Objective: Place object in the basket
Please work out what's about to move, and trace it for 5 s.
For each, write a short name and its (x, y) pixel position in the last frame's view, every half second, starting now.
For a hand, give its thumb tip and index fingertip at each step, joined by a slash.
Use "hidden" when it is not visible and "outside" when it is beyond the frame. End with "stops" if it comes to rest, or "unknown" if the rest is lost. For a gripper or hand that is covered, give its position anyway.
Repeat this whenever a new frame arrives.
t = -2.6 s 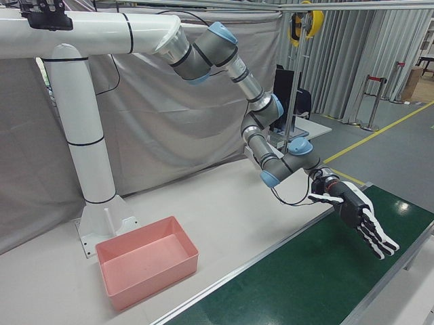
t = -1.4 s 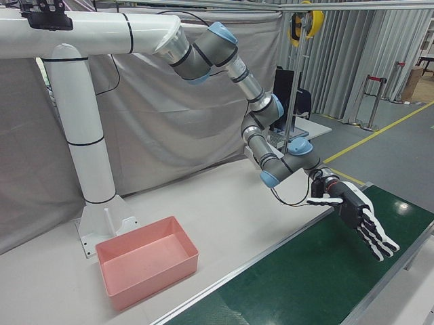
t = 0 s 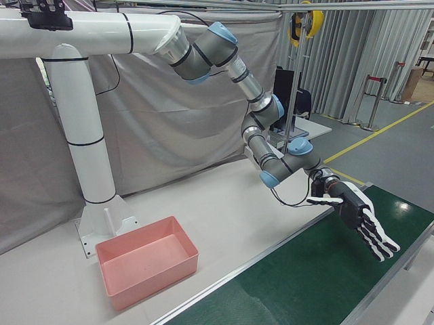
five-fingered robot hand: (307, 200)/(400, 248) (307, 200)/(400, 248) (307, 200)/(400, 248) (305, 202)/(397, 252) (303, 204)/(394, 255) (302, 205)/(392, 257) (302, 205)/(392, 257) (302, 205)/(393, 257) (292, 211)/(384, 270) (283, 217)/(375, 283) (273, 223)/(367, 296)

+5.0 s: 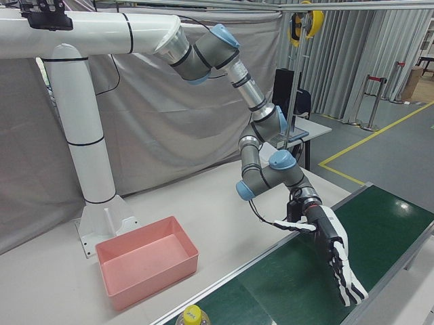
plastic drink bottle with yellow cap: (193, 321) (204, 318) (214, 315) (224, 312) (233, 308) (242, 304) (249, 302) (255, 300) (241, 289) (226, 278) (200, 255)
five-fingered robot hand: (273, 223)/(367, 296) (259, 232)/(350, 308) (246, 241)/(333, 319) (236, 248)/(320, 324) (232, 254)/(310, 324) (228, 261)/(300, 324) (223, 264)/(291, 324) (218, 267)/(283, 324) (209, 268)/(254, 311) (199, 268)/(225, 297) (179, 248)/(190, 272)

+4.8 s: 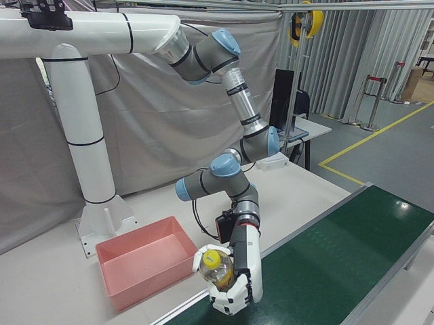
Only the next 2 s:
plastic drink bottle with yellow cap: (219, 273) (181, 238) (160, 221) (155, 222) (151, 223)
five-fingered robot hand: (195, 268)/(210, 290) (163, 229)/(170, 253) (145, 208)/(148, 235) (140, 206)/(144, 235) (135, 204)/(139, 234)

